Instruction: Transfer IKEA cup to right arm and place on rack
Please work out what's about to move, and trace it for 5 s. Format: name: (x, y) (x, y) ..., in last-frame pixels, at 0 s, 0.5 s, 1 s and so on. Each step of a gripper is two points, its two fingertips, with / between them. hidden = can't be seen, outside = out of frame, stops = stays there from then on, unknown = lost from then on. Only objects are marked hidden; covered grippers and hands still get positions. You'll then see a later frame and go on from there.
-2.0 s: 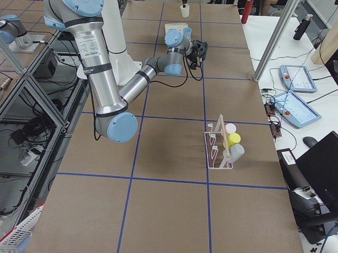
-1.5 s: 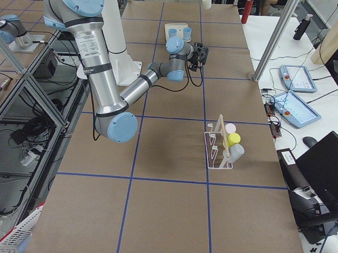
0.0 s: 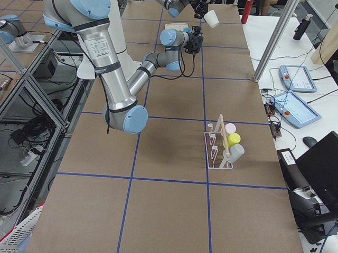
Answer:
white cup: (211, 19) (206, 18) (202, 20) (198, 26) (197, 28) (195, 30) stops
robot's left gripper: (207, 21)/(207, 21) (202, 21)/(202, 21) (197, 24)/(197, 23) (193, 30)/(193, 29) (192, 32)/(192, 32) (190, 34)/(190, 34) (189, 35)/(190, 34) (189, 35)/(189, 35) (189, 36)/(189, 35) (189, 36)/(190, 36) (188, 39)/(191, 32)
robot's right gripper: (202, 34)/(197, 48) (200, 24)/(194, 38) (201, 25)/(195, 38) (201, 26)/(195, 39) (201, 27)/(195, 40) (201, 27)/(195, 41) (201, 26)/(195, 39) stops

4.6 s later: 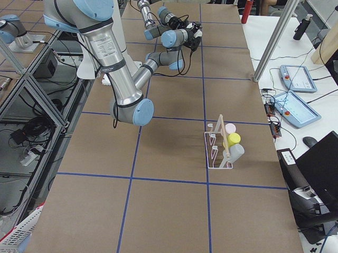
white cup: (195, 31) (198, 31) (201, 32) (208, 52) (216, 73) (222, 94) (218, 114) (215, 134) (216, 138) (217, 142) (221, 143)
robot's left gripper: (189, 37)/(190, 36) (187, 39)/(192, 30) (185, 40)/(193, 28) (187, 41)/(192, 28) (190, 39)/(192, 28) (191, 33)/(193, 26) (193, 31)/(196, 26) (193, 32)/(196, 27) (193, 30)/(195, 28) (195, 23)/(197, 24) (197, 16)/(197, 19)
robot's right gripper: (201, 27)/(196, 38) (201, 28)/(197, 38) (207, 30)/(202, 40) (221, 37)/(218, 48) (229, 62)/(227, 74) (228, 88)/(227, 100) (223, 110)/(221, 122) (222, 126)/(220, 139) (224, 134)/(221, 146) (224, 135)/(222, 147) (228, 137)/(226, 149)

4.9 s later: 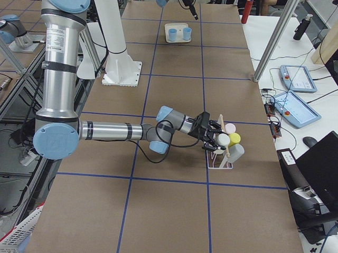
white cup: (221, 143) (221, 143) (221, 144) (219, 146) (218, 148) (217, 150) (215, 151) (213, 153) stops
robot's left gripper: (197, 17)/(197, 19) (196, 14)/(197, 17) (196, 14)/(197, 17) (196, 14)/(197, 17) (196, 14)/(197, 17) (196, 14)/(197, 17) (196, 14)/(197, 17) (196, 12)/(196, 15) (195, 9)/(194, 13) (188, 10)/(187, 14) (180, 16)/(180, 20)
robot's right gripper: (228, 137)/(226, 149) (228, 137)/(226, 148) (227, 137)/(225, 149) (226, 139)/(223, 151) (225, 142)/(223, 154) (225, 143)/(222, 154) (223, 142)/(220, 158) (222, 132)/(221, 148) (217, 114)/(217, 130) (212, 96)/(212, 112) (214, 78)/(213, 94)

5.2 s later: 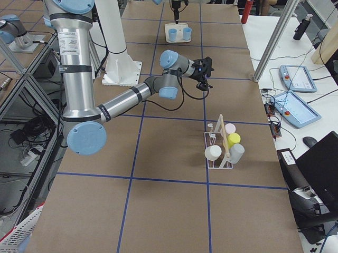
light blue cup: (173, 35) (173, 35) (173, 35) (173, 35) (173, 35) (171, 34) (175, 25) (181, 20) (192, 25) (198, 27) (199, 28)
robot's left gripper: (176, 20)/(177, 24) (172, 23)/(173, 27) (171, 25)/(172, 29) (171, 27)/(172, 31) (170, 29)/(171, 32) (171, 31)/(171, 31) (173, 24)/(173, 24) (179, 15)/(180, 15) (190, 21)/(190, 21) (198, 29)/(198, 29) (200, 32)/(200, 32)
robot's right gripper: (213, 71)/(212, 87) (210, 67)/(208, 82) (209, 67)/(207, 82) (209, 67)/(207, 83) (208, 68)/(207, 83) (208, 69)/(207, 84) (208, 69)/(206, 84) (206, 68)/(204, 83) (204, 63)/(201, 78) (203, 53)/(199, 67) (202, 41)/(197, 55)

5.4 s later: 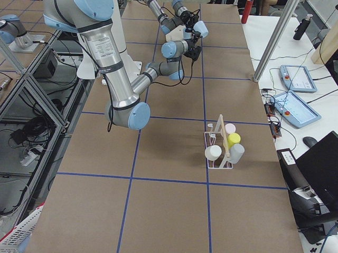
light blue cup: (201, 29) (200, 30) (200, 30) (199, 31) (199, 33) (198, 36) stops
robot's left gripper: (197, 33)/(198, 32) (196, 33)/(196, 33) (196, 34)/(196, 33) (195, 35)/(195, 34) (193, 37)/(193, 37) (192, 39)/(192, 39) stops

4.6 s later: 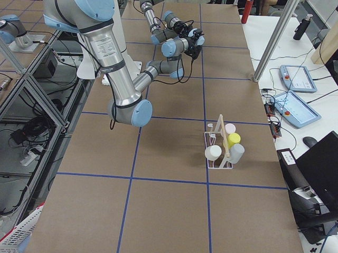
light blue cup: (197, 37) (197, 38) (198, 39) (199, 41) (205, 53) (212, 64) (216, 78) (218, 94) (219, 109) (217, 116) (214, 123)
robot's left gripper: (192, 41)/(192, 41) (192, 42)/(193, 41) (192, 42)/(194, 40) (189, 44)/(196, 33) (190, 42)/(197, 30) (192, 41)/(196, 29) (193, 34)/(195, 27) (192, 26)/(194, 23) (192, 21)/(194, 20) (193, 16)/(194, 17) (193, 15)/(194, 16)
robot's right gripper: (203, 34)/(197, 46) (203, 34)/(197, 46) (203, 35)/(198, 44) (204, 37)/(200, 46) (210, 43)/(207, 53) (216, 57)/(215, 68) (225, 71)/(225, 82) (227, 89)/(226, 99) (224, 104)/(224, 113) (222, 114)/(222, 122) (221, 121)/(220, 129)

